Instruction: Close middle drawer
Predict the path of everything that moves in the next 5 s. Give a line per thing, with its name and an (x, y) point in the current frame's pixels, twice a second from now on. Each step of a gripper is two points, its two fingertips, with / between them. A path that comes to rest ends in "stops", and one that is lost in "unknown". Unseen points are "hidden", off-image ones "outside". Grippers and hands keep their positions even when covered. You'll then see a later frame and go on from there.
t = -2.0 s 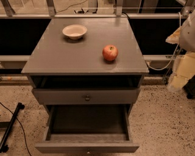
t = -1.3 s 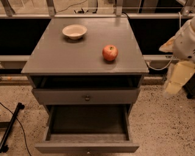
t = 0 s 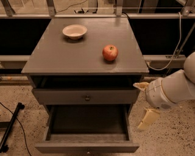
robot gripper: (134, 85)/(139, 130) (130, 91)/(135, 134) (125, 101)/(130, 138) (120, 118)/(123, 140) (118, 130)/(119, 138) (116, 135)/(117, 137) (116, 139)/(116, 141) (114, 145)/(115, 148) (114, 149)/(115, 152) (116, 153)/(117, 155) (117, 155)/(118, 155)

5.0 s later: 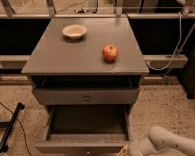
gray wooden drawer with knob: (88, 130) (88, 130) (88, 130) (88, 127) (88, 123) (88, 122) (88, 121) (88, 121) (88, 121) (88, 121) (88, 119)
robot gripper: (117, 155)/(118, 155) (115, 155)/(115, 155) (111, 154)/(112, 155) (108, 149)/(109, 151) (106, 142)/(106, 144) (103, 137)/(103, 139) (101, 135)/(102, 137) (106, 139)/(107, 142) (109, 142)/(109, 144) (107, 138)/(107, 140) (105, 133)/(105, 135)

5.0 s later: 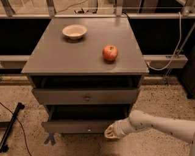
gray wooden drawer with knob: (88, 119) (88, 118) (88, 118) (88, 118) (88, 118) (88, 118) (88, 118) (89, 115) (89, 114) stops
robot gripper: (105, 133)/(105, 135) (104, 130)/(105, 132) (106, 130)/(107, 132) (110, 131)/(110, 133) (112, 132)/(112, 134) (115, 133)/(115, 135) (113, 130)/(114, 132) (110, 126)/(110, 128) (108, 125)/(108, 126) (106, 123)/(107, 125) (106, 122)/(106, 124)

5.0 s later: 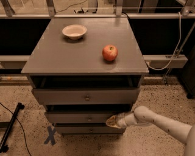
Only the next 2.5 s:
robot gripper: (106, 122)/(106, 124) (108, 122)/(109, 124) (111, 121)/(111, 122) (111, 120)/(111, 121) (109, 119)/(110, 121) (113, 125)/(113, 127)

